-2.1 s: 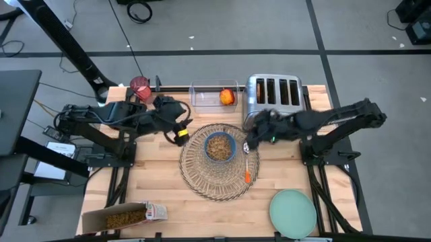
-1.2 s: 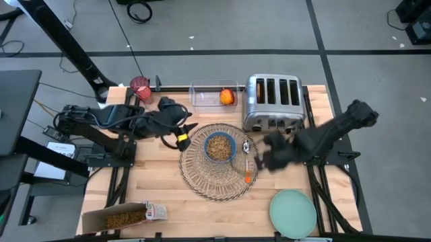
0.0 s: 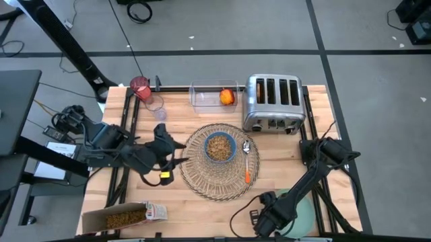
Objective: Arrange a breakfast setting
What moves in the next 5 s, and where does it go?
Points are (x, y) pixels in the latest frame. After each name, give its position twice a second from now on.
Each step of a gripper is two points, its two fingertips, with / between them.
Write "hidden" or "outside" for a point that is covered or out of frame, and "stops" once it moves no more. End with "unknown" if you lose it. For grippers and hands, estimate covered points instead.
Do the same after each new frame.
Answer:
green plate: (293, 214) (278, 205) (236, 196) (200, 191) (199, 187) stops
robot's left gripper: (187, 147)/(189, 158) (179, 161)/(180, 173) (176, 162)/(177, 173) (181, 152)/(182, 163) (181, 149)/(182, 161) (182, 146)/(183, 158) stops
robot's right gripper: (270, 218)/(273, 218) (274, 212)/(275, 212) (235, 224)/(235, 223) (216, 206)/(215, 206) (218, 196)/(218, 196) (220, 193)/(219, 192) (220, 190)/(217, 187) (225, 188)/(221, 183) (221, 168)/(219, 162) (226, 166)/(225, 161) (225, 164)/(225, 163)

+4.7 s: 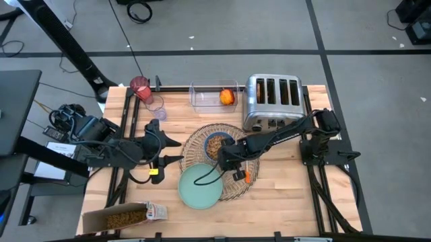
blue bowl of cereal: (220, 147) (221, 149) (223, 155) stops
robot's left gripper: (182, 145)/(184, 157) (182, 144)/(184, 156) (183, 143)/(185, 155) (183, 143)/(185, 154) (184, 143)/(186, 154) (185, 140)/(186, 152) (182, 132)/(184, 144) (182, 125)/(184, 136) (182, 125)/(184, 136) (181, 130)/(183, 142) (178, 136)/(179, 148)
robot's right gripper: (225, 165)/(224, 162) (226, 165)/(225, 164) (229, 171)/(229, 170) (230, 172)/(228, 167) (232, 137)/(234, 130) (253, 92)/(261, 88) (253, 93)/(260, 91) (256, 92)/(263, 90) (258, 92)/(262, 92) (263, 84)/(265, 84) (254, 68)/(255, 67)

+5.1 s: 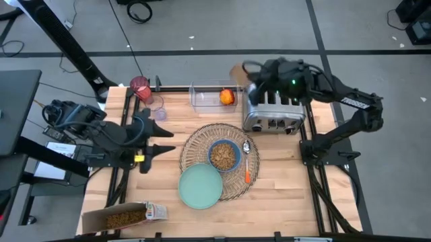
slice of toast: (241, 75) (218, 145) (203, 190) stops
robot's left gripper: (175, 136)/(176, 148) (162, 132)/(162, 142) (161, 130)/(162, 139) (164, 134)/(166, 143) (166, 136)/(168, 144) (166, 133)/(169, 142) (172, 136)/(175, 145) (179, 143)/(183, 152) (179, 147)/(183, 156) stops
robot's right gripper: (247, 75)/(248, 74) (225, 142)/(225, 140) (209, 188)/(208, 187) (205, 191)/(204, 191) (204, 190)/(203, 187) (205, 192)/(202, 185) (217, 200)/(214, 193) (206, 200)/(203, 193) (204, 191)/(203, 183) (205, 183)/(204, 176) (244, 168)/(244, 160)

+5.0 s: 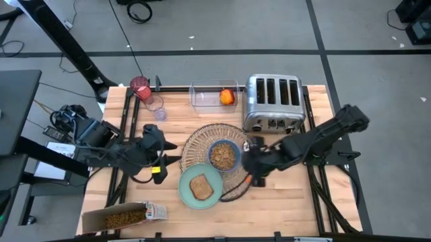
green plate: (201, 186) (200, 186) (197, 186) (195, 186) (194, 186) stops
blue bowl of cereal: (224, 155) (223, 155) (221, 156) (220, 156) (220, 156) (222, 161) (224, 166) stops
slice of toast: (201, 187) (200, 187) (198, 187) (196, 187) (195, 186) (193, 187) stops
round wicker tray: (220, 162) (219, 162) (217, 162) (216, 162) (215, 163) (217, 166) (220, 171) stops
spoon with orange handle: (247, 161) (246, 161) (244, 161) (243, 162) (244, 164) (245, 171) (246, 179) stops
robot's left gripper: (178, 148)/(182, 158) (182, 149)/(186, 159) (184, 143)/(189, 152) (185, 138)/(190, 147) (188, 131)/(194, 140) (188, 131)/(193, 140) (188, 131)/(193, 140) (184, 133)/(190, 141) (191, 138)/(196, 144) (193, 143)/(196, 146) (192, 149)/(192, 149)
robot's right gripper: (244, 168)/(244, 160) (264, 172)/(264, 166) (258, 172)/(258, 165) (253, 171)/(252, 164) (249, 165)/(248, 159) (251, 183)/(251, 177) (250, 175)/(250, 168) (247, 152)/(246, 146) (250, 155)/(250, 147) (253, 166)/(254, 159) (252, 168)/(254, 161)

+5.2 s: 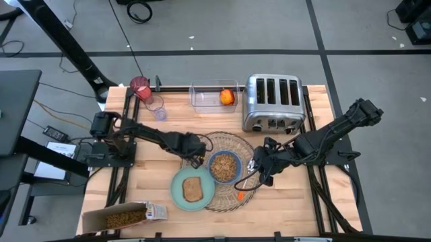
green plate: (193, 188) (200, 196) (201, 200) (201, 201) (199, 205) (199, 205) (199, 205) (196, 202) (191, 197) stops
slice of toast: (193, 190) (200, 198) (201, 200) (201, 201) (200, 206) (200, 206) (200, 206) (197, 203) (192, 198) stops
spoon with orange handle: (247, 179) (250, 174) (246, 169) (246, 170) stops
robot's left gripper: (190, 153)/(191, 154) (188, 164)/(189, 164) (183, 168)/(184, 168) (183, 170)/(183, 171) (181, 173)/(181, 174) (185, 180)/(187, 182) (189, 178)/(193, 185) (183, 175)/(187, 181) (181, 171)/(185, 177) (180, 167)/(184, 172) (179, 166)/(184, 172)
robot's right gripper: (253, 168)/(254, 161) (254, 170)/(254, 163) (260, 173)/(260, 166) (257, 181)/(257, 174) (257, 188)/(257, 181) (241, 191)/(240, 183) (237, 187)/(236, 179) (238, 188)/(237, 180) (232, 189)/(230, 182) (232, 192)/(229, 185) (236, 194)/(233, 187)

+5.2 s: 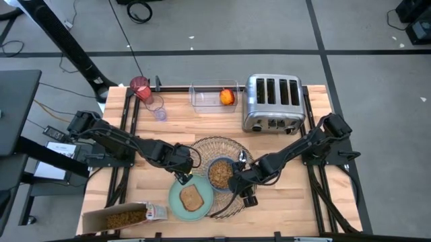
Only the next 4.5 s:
robot's left gripper: (180, 166)/(184, 172) (181, 166)/(186, 171) (199, 145)/(204, 149) (202, 101)/(207, 104) (160, 80)/(167, 83) (156, 86)/(164, 87) (143, 88)/(151, 86) (147, 86)/(155, 87) (146, 87)/(153, 89) (144, 84)/(151, 85)
robot's right gripper: (236, 195)/(234, 188) (234, 190)/(232, 182) (236, 161)/(236, 153) (244, 136)/(246, 129) (244, 121)/(247, 115) stops

